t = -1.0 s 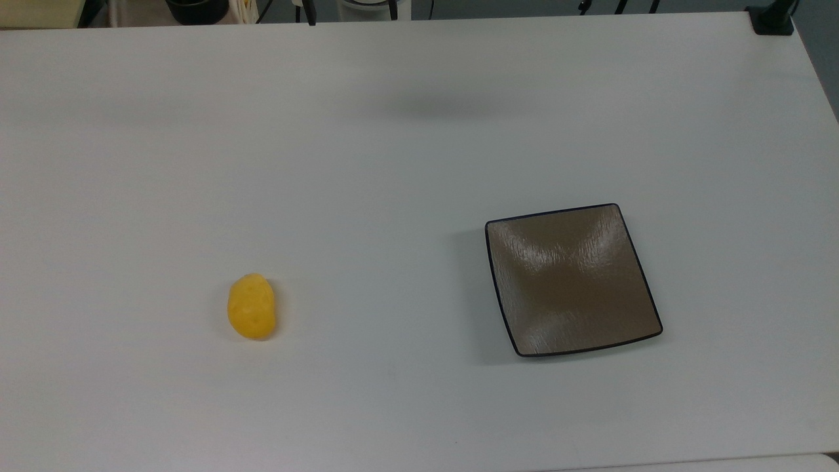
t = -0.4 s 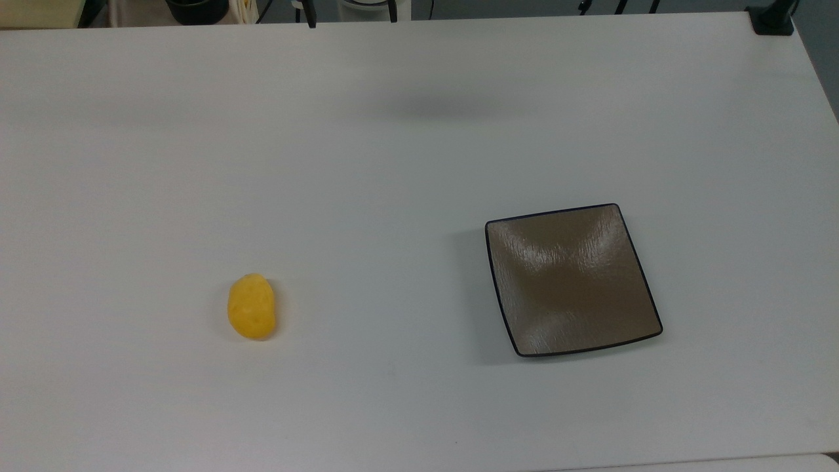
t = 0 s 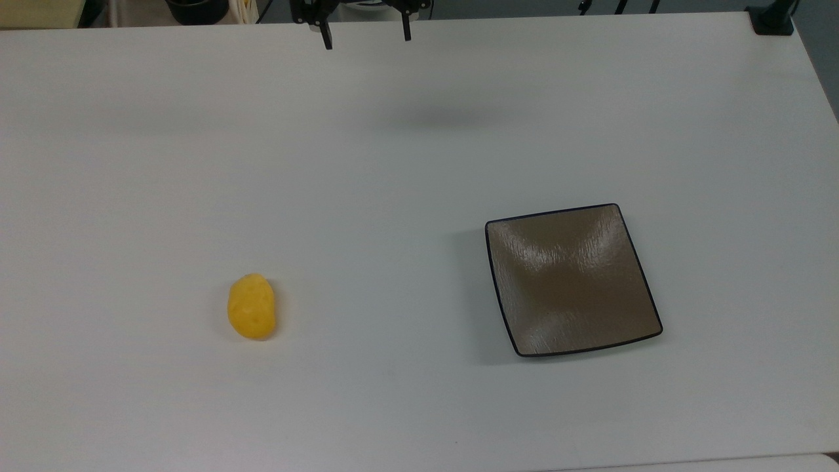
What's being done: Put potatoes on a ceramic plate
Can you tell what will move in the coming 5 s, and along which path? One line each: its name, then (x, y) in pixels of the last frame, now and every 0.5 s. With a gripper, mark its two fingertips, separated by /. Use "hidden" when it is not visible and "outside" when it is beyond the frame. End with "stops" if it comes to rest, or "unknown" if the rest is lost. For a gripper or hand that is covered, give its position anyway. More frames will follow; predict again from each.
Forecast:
yellow potato: (252, 307) (252, 307) (252, 307) (252, 307) (252, 307) (252, 307) (254, 309) (257, 270) (281, 150) (359, 105) (449, 126)
gripper: (333, 45)/(404, 38) (301, 82)/(374, 78) (235, 176)/(310, 177) (229, 245)/(298, 242) (219, 287)/(284, 286) (217, 305)/(279, 304) (232, 314)/(274, 313) (224, 293)/(269, 291) (247, 148)/(296, 145) (335, 109)/(382, 105) (419, 125)/(466, 124)

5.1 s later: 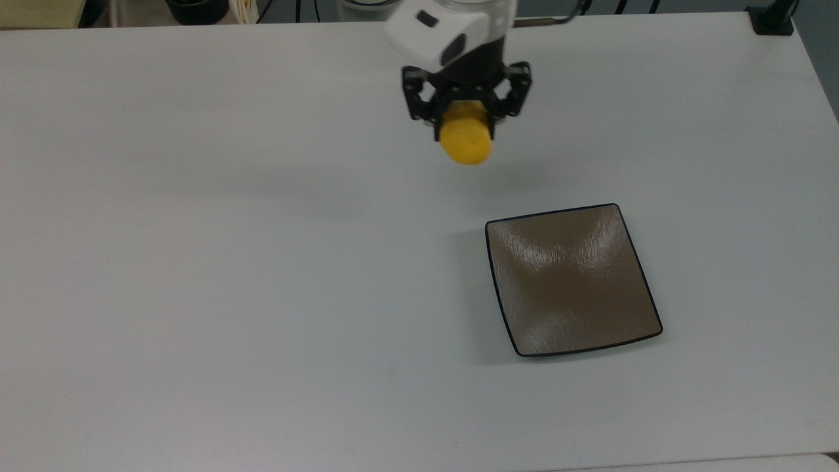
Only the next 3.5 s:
yellow potato: (465, 131) (538, 188) (560, 245) (564, 278) stops
gripper: (437, 135)/(485, 134) (518, 197)/(564, 194) (538, 262)/(581, 259) (542, 292)/(584, 289) (533, 288)/(596, 284) (508, 252)/(576, 250) (404, 94)/(474, 107) outside/(403, 13)

